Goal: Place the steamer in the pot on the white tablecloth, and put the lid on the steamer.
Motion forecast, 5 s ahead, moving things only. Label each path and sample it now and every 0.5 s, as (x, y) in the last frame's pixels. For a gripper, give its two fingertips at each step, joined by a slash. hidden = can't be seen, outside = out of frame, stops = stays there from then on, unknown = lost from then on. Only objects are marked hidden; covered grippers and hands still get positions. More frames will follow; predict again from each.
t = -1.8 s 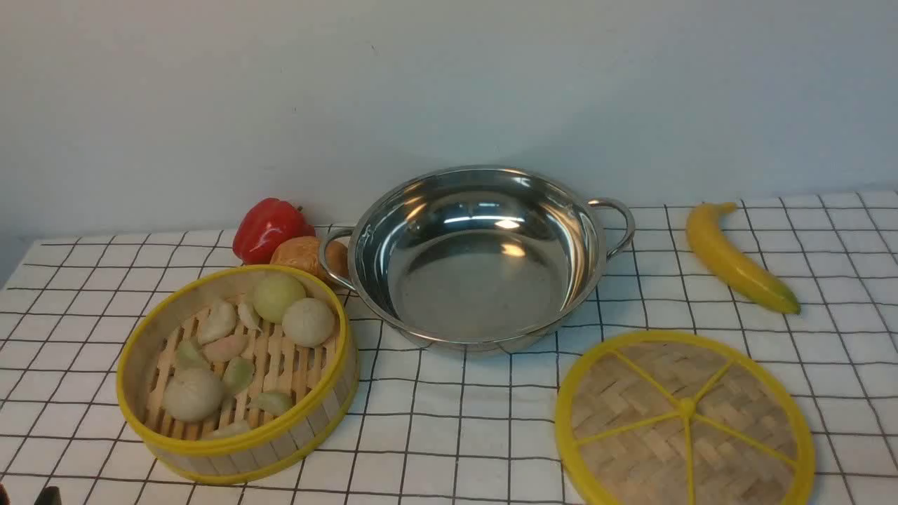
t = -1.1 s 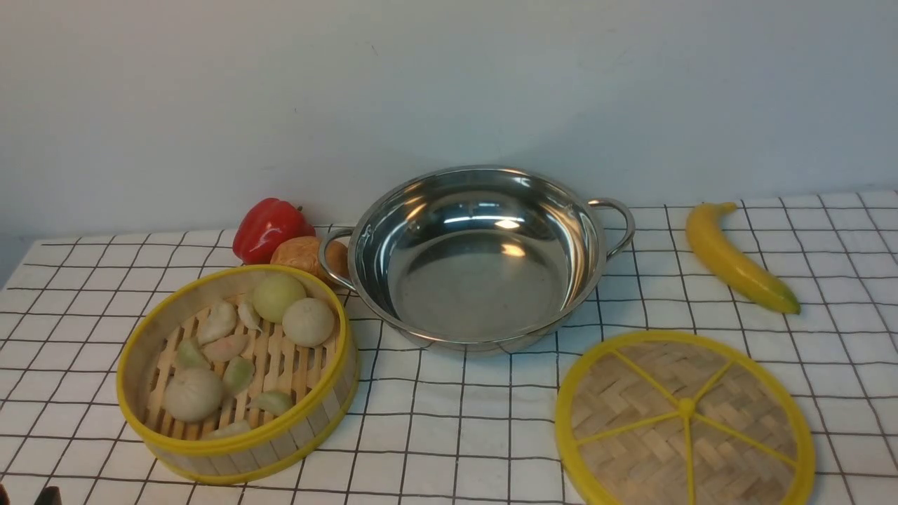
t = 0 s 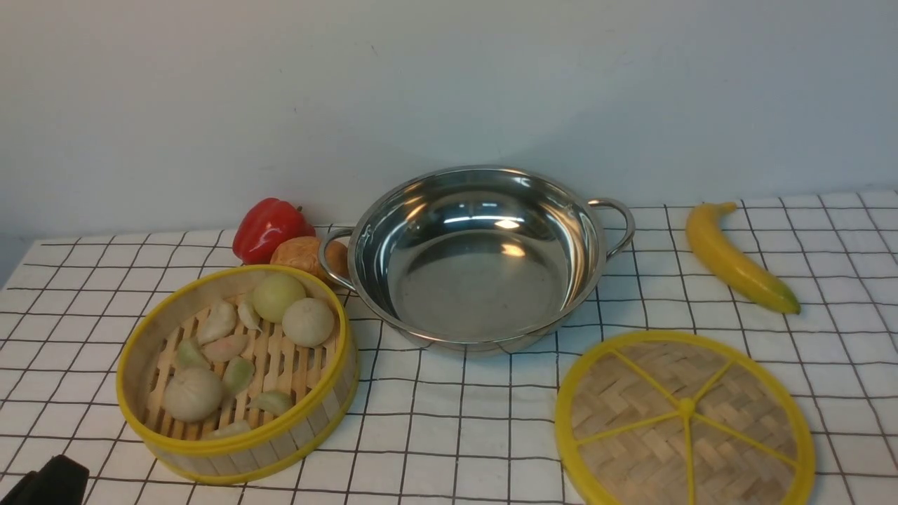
bamboo steamer with dumplings: (237, 373) (237, 373) (237, 373) (237, 373) (237, 373) (237, 373) (237, 373) (222, 393) (180, 309) (374, 216) (478, 227)
robot's left gripper: (51, 481)/(74, 470) outside/(3, 451) outside outside (83, 283)/(110, 277) (94, 352)/(119, 347) (117, 378)/(141, 374) (120, 385)/(124, 384) (56, 304)/(61, 304) (247, 153)/(251, 153) (395, 191)/(399, 192)

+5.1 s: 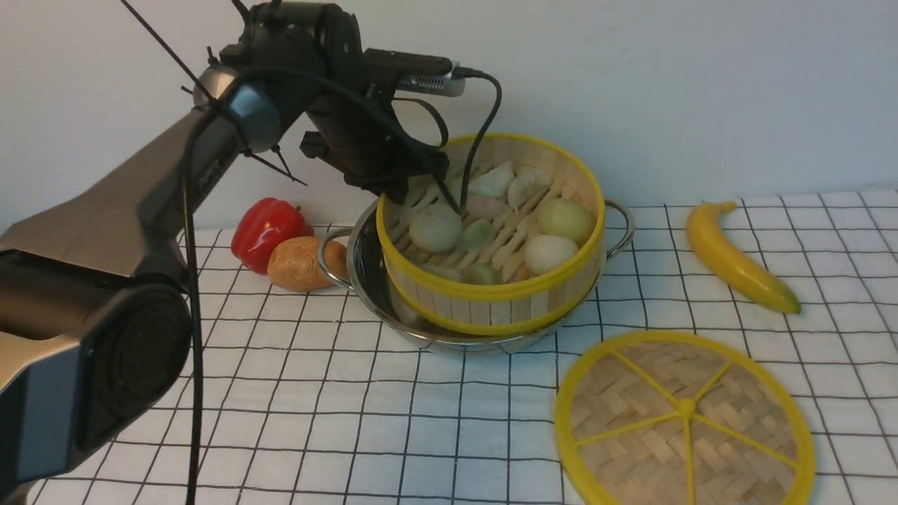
bamboo steamer with dumplings: (491, 234) (489, 242) (487, 250) stops
robot's left gripper: (396, 193)/(400, 194) (383, 200)/(386, 201) (384, 213)/(387, 214) (403, 231)/(406, 232) (404, 230)/(410, 232) (376, 205)/(411, 213) (370, 77)/(397, 82) (296, 3)/(303, 5) outside outside outside
robot's right gripper: outside outside outside outside outside outside outside outside (747, 348)/(767, 351) (746, 379)/(773, 363) (712, 341)/(739, 327)

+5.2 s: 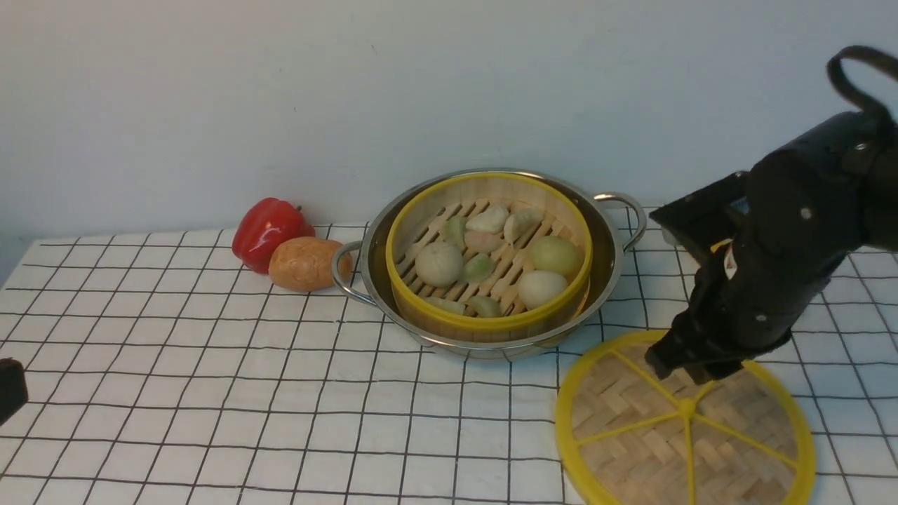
yellow-rimmed woven lid: (685, 426) (685, 426) (685, 426) (737, 460) (581, 257) (492, 240) (490, 234) (486, 232) (488, 243) stops
robot's right gripper: (696, 368)/(722, 355) (676, 388)/(701, 376) (673, 409)/(697, 397) (718, 441)/(734, 433) (603, 236)/(620, 229) (492, 212)/(506, 205) (492, 211)/(506, 203) (485, 200)/(499, 192) (482, 217)/(495, 209) stops

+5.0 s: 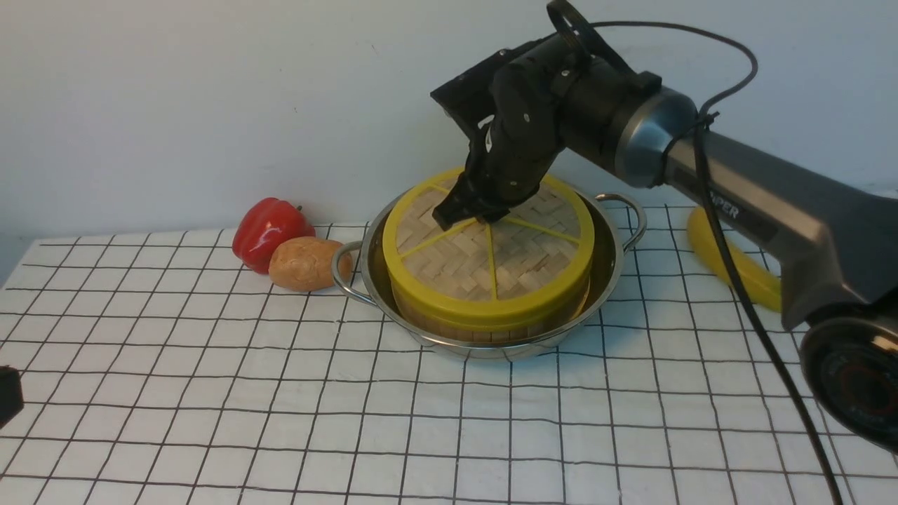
robot's left gripper: outside outside outside outside outside outside outside outside outside outside outside/(20, 413)
robot's right gripper: (479, 212)/(492, 204) (478, 214)/(491, 206) (470, 195)/(508, 173) outside outside (827, 309)/(829, 309) (827, 297)/(831, 294) outside outside outside outside

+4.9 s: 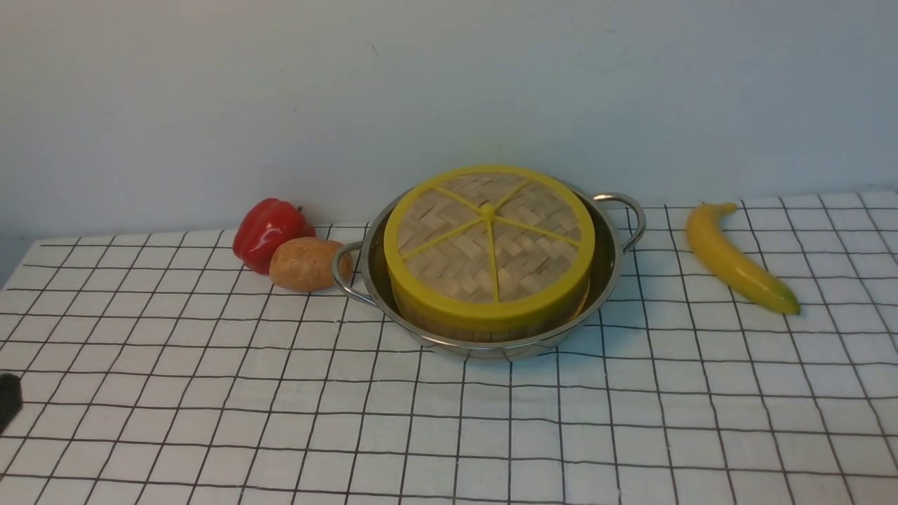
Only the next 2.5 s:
robot's left gripper: outside (32, 463)/(75, 471) outside/(39, 461) stops

